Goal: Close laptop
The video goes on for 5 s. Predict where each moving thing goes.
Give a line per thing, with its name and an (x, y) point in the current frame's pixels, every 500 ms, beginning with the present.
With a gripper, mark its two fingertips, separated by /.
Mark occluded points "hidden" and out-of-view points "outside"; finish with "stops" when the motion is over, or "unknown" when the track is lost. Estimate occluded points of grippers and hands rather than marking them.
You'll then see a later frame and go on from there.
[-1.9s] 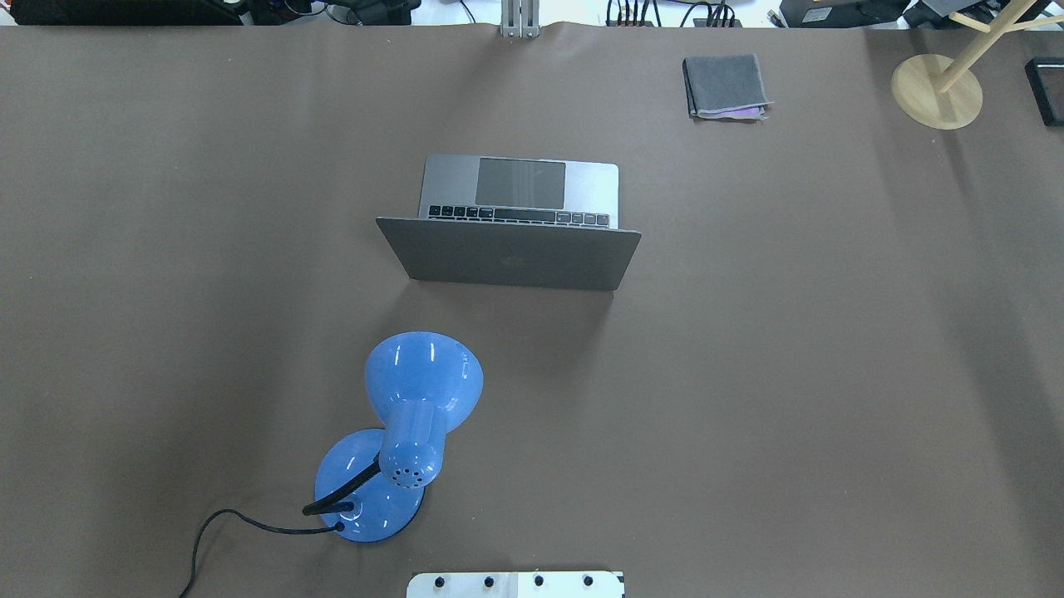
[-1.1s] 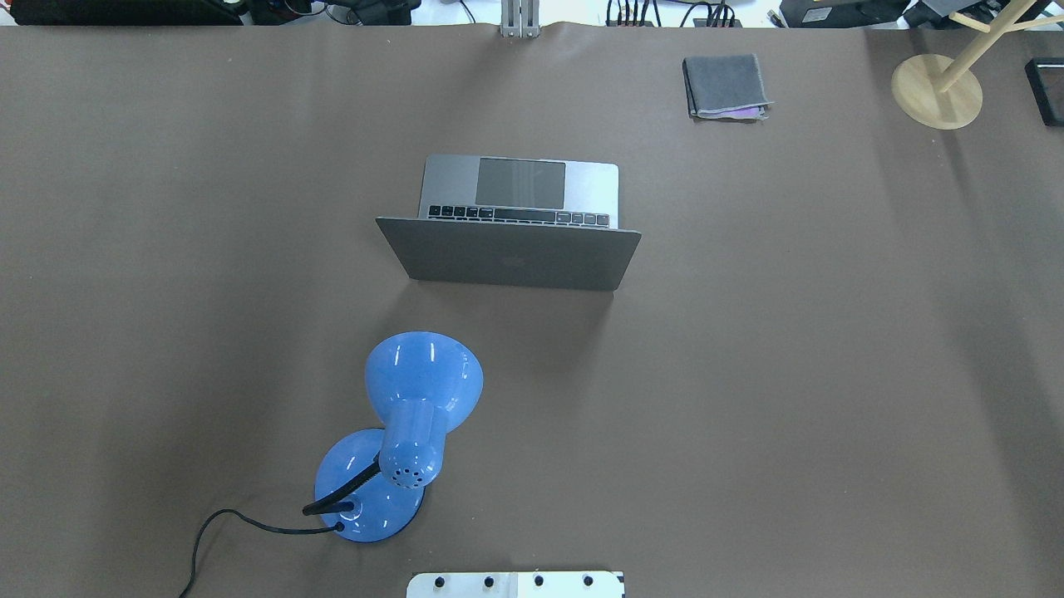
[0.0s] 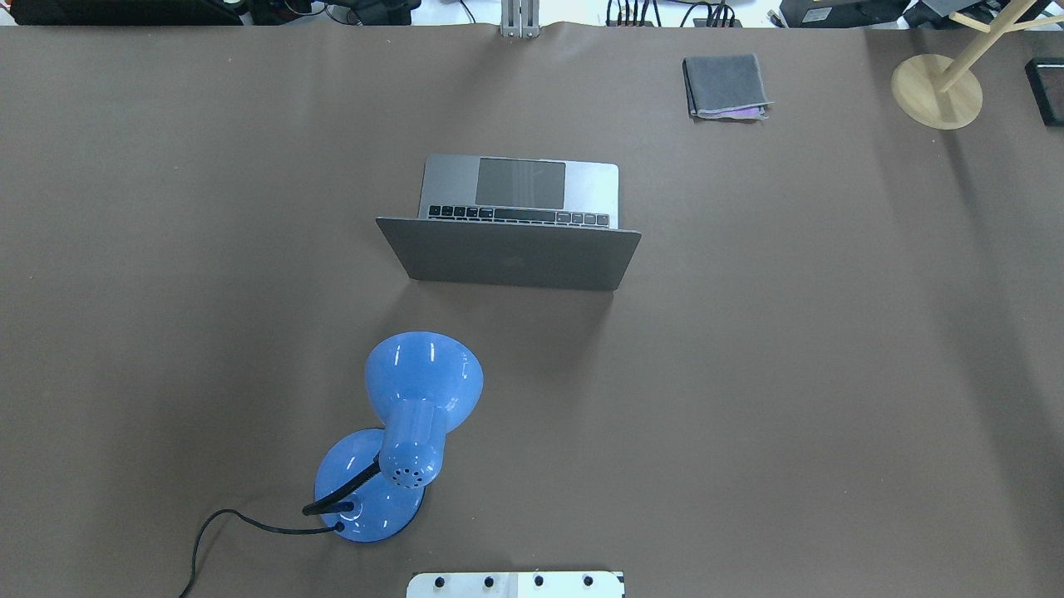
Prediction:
robot's left gripper: outside outside outside (54, 152)/(91, 164) (219, 209)/(228, 209) (311, 251)/(311, 251) (381, 282)/(381, 282) (407, 285)/(407, 285) (410, 282)/(410, 282) (414, 259)/(414, 259) (418, 233)/(418, 233)
robot's right gripper: outside outside outside (955, 267)/(999, 265) (876, 292)/(878, 293) (781, 307)/(781, 307) (684, 306)/(684, 306) (622, 296)/(622, 296) (617, 282)/(617, 282) (619, 265)/(619, 265) (618, 245)/(618, 245)

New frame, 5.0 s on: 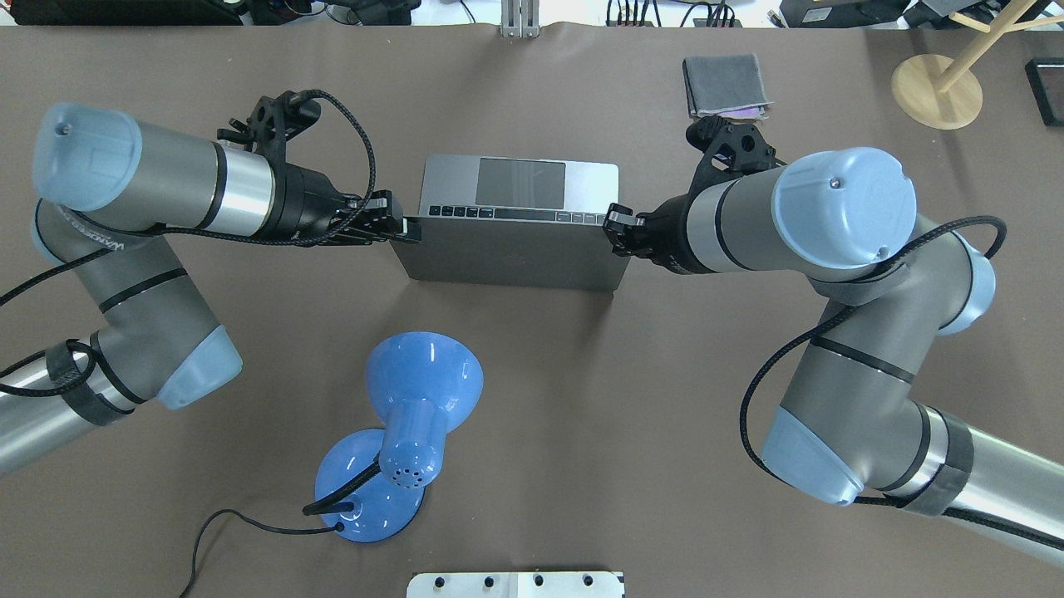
robot's left gripper: (418, 234)/(418, 234) (410, 207)/(410, 207) (412, 191)/(412, 191) (417, 176)/(417, 176) (415, 166)/(415, 166) (436, 164)/(436, 164) (437, 166)/(437, 166) (431, 171)/(431, 171) (440, 161)/(440, 161) (361, 154)/(371, 152) (87, 136)/(146, 142)
robot's right gripper: (618, 246)/(618, 246) (617, 231)/(617, 231) (619, 209)/(619, 209) (618, 190)/(618, 190) (607, 184)/(607, 184) (600, 182)/(600, 182) (598, 187)/(598, 187) (594, 195)/(594, 195) (601, 183)/(601, 183) (694, 180)/(703, 184) (907, 198)/(971, 197)

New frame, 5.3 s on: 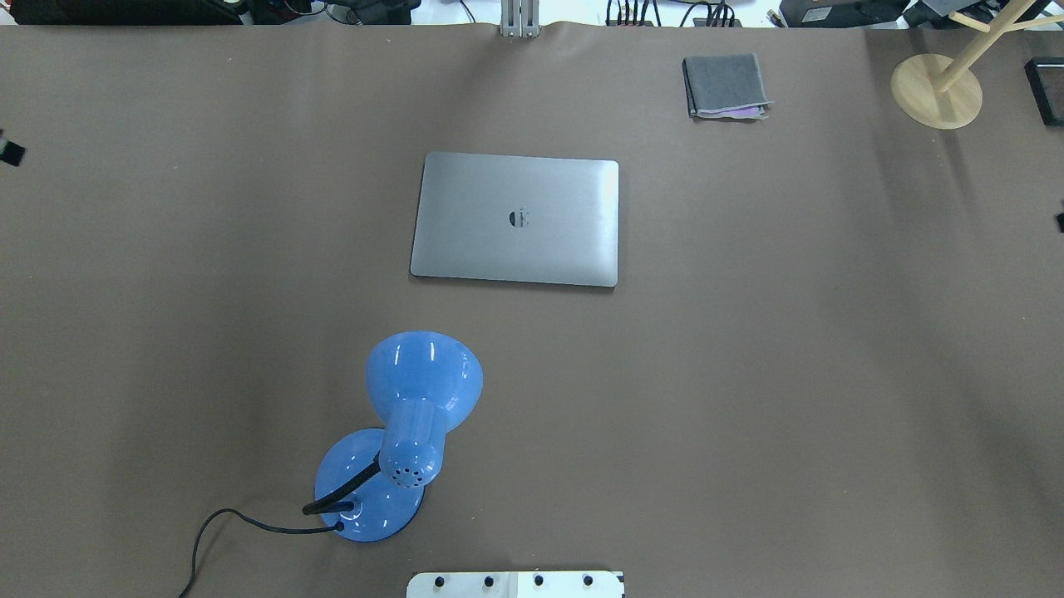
robot's left gripper: outside/(22, 158) outside outside outside stops
robot's right gripper: (1060, 223)/outside outside outside outside outside stops

